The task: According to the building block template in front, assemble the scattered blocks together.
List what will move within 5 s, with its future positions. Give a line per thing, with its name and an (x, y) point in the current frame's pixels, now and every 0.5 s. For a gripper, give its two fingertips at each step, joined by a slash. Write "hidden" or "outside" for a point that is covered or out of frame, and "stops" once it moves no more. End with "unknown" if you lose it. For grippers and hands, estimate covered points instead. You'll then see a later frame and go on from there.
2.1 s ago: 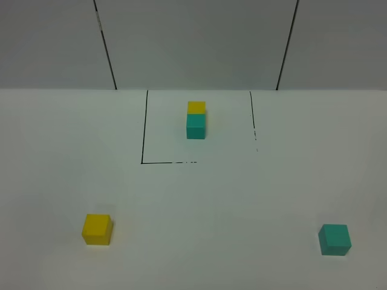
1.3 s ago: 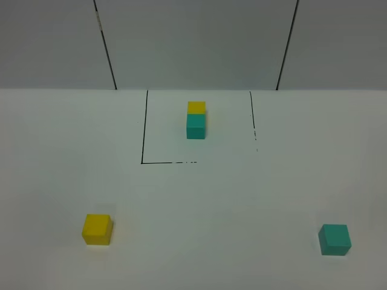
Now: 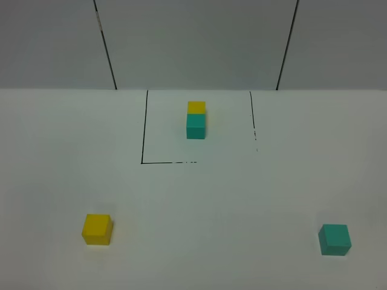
yellow cube: (97, 230) (97, 230) (97, 230) (97, 230) (97, 230) (97, 230) (97, 230) (96, 230) (93, 222) (106, 192) (156, 182)
left gripper: outside (1, 226)/(10, 221) (28, 222)/(82, 224) (56, 221)/(109, 226) (59, 226)/(111, 230) (66, 228)/(116, 231) (70, 233)/(117, 235) (75, 234)/(113, 236) (78, 225)/(105, 230) (94, 188)/(114, 203) (152, 178)/(158, 197)

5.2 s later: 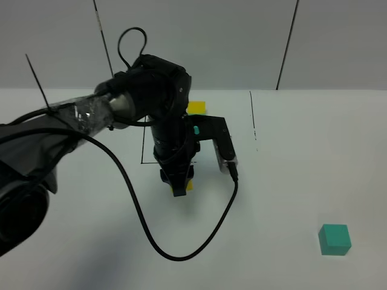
yellow cube: (181, 178) (198, 190) (200, 196) stops
left gripper: (180, 173)/(180, 195) (197, 187)/(197, 209) (199, 192)/(199, 214) (200, 193)/(200, 215) (199, 190)/(199, 216) (200, 168)/(201, 201) (117, 139)/(141, 163) (20, 133)/(58, 143) (0, 173)/(0, 176) outside outside

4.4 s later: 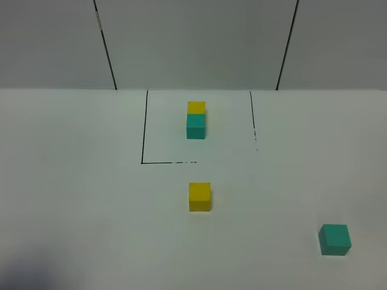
right gripper: outside outside outside outside outside outside outside outside (371, 262)/(385, 263) (324, 224)/(378, 221) (309, 231)/(366, 229)

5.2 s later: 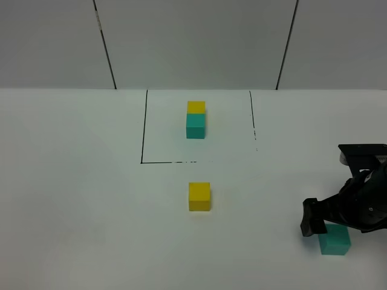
teal cube: (334, 240) (334, 240) (331, 236) (311, 206) (273, 179) (240, 186) (227, 195) (226, 198) (223, 198) stops
right gripper: (304, 234)/(363, 231) (305, 245)/(358, 245) (315, 241)/(348, 238) (303, 215)/(322, 200) (278, 198)/(276, 174) (248, 205)/(243, 182) (233, 212)/(229, 190) (232, 216)/(228, 194) (230, 215)/(225, 193) (229, 215)/(224, 193) (227, 217)/(223, 187)

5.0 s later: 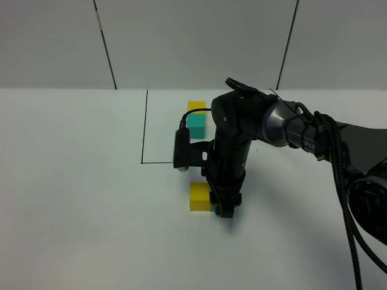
right gripper: (227, 217)/(223, 187) (227, 184)/(233, 154) (288, 114)/(312, 98) (330, 135)/(354, 128) (307, 134)/(327, 118) (244, 173)/(246, 144) (232, 191)/(233, 157) (219, 209)/(220, 170) (211, 221)/(212, 179) (213, 221)/(213, 182) (216, 221)/(213, 192)

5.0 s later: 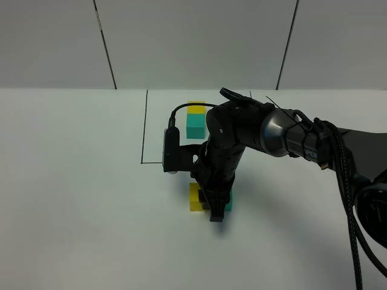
yellow cube: (200, 197) (200, 193) (201, 186) (206, 186) (212, 188) (215, 189) (212, 189) stops
teal cube: (221, 197) (218, 198) (213, 200) (213, 203) (214, 206) stops
right gripper: (216, 221)/(213, 193) (209, 212)/(216, 190) (199, 199)/(221, 186) (198, 197)/(224, 190) (201, 198)/(227, 196) (202, 199)/(228, 198) (188, 193)/(238, 190) outside outside outside outside

